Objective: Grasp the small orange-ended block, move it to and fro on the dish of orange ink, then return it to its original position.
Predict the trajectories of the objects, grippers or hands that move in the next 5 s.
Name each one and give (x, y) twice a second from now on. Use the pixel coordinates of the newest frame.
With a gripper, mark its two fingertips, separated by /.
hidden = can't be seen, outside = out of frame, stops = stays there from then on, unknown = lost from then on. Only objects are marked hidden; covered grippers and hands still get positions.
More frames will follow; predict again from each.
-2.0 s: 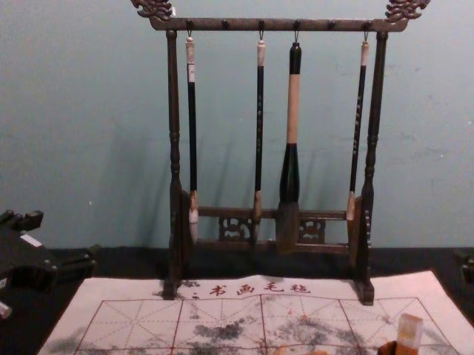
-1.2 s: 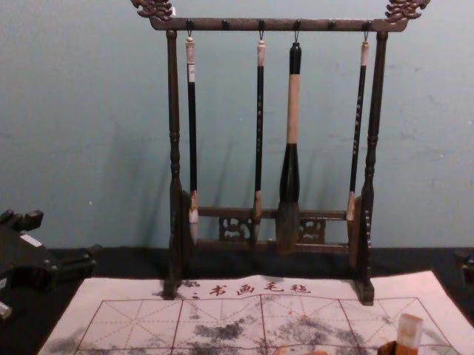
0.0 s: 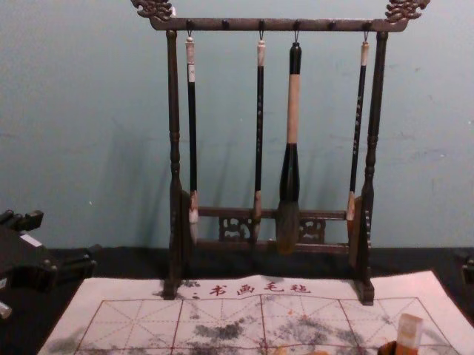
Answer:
robot's right gripper: (460, 255)/outside (460, 255)/outside (452, 252)/outside (411, 268)/(459, 238) (392, 308)/(434, 290) (382, 325)/(423, 314) (378, 336)/(419, 326) (378, 336)/(418, 326) (378, 335)/(419, 325) (381, 334)/(414, 326) (393, 332)/(406, 329)

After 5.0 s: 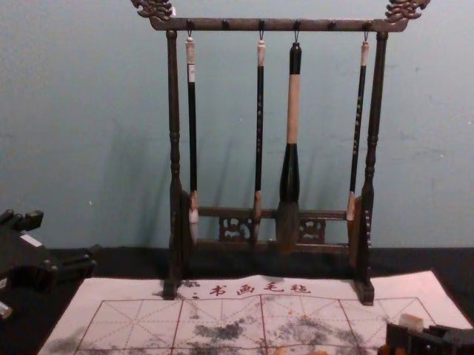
small orange-ended block: (407, 350) (407, 350) (407, 350) (405, 349) (398, 339) (391, 311) (375, 297) (324, 336) (299, 353) (300, 347) (324, 342)
robot's right gripper: (393, 332)/(406, 329) (400, 331)/(404, 330) (400, 331)/(404, 330) (398, 330)/(403, 329) (393, 320)/(397, 318) (398, 291)/(402, 290) (367, 270)/(371, 268) (313, 321)/(317, 316) (287, 338)/(291, 334) (287, 329)/(291, 325) (315, 319)/(319, 315)

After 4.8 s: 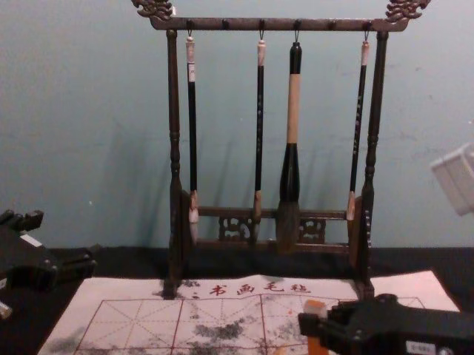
small orange-ended block: (317, 339) (334, 347) (334, 345) (335, 342) (335, 340) (340, 354) (314, 354) (323, 342) (322, 349) (318, 353) (313, 347)
robot's right gripper: (305, 320)/(309, 316) (324, 329)/(328, 325) (307, 346)/(311, 341) (299, 337)/(303, 332) (324, 322)/(328, 319) (331, 341)/(335, 337) (305, 346)/(309, 341) (312, 324)/(316, 320) (332, 331)/(336, 326) (305, 338)/(309, 333) (301, 332)/(305, 328)

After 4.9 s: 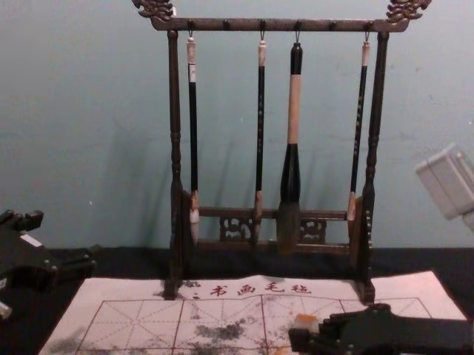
small orange-ended block: (307, 351) (338, 329) (369, 308) (400, 307) (408, 321) (401, 342) (401, 347) (403, 345) (400, 348) stops
robot's right gripper: (297, 336)/(301, 331) (324, 327)/(328, 323) (352, 291)/(356, 287) (396, 280)/(401, 276) (398, 299)/(402, 295) (393, 323)/(397, 318) (393, 329)/(398, 325) (387, 331)/(399, 320) (376, 340)/(406, 312) (372, 338)/(413, 301) (427, 248)/outside

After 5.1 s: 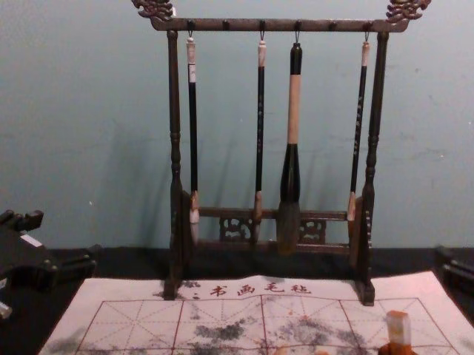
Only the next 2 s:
robot's right gripper: (440, 251)/outside outside stops

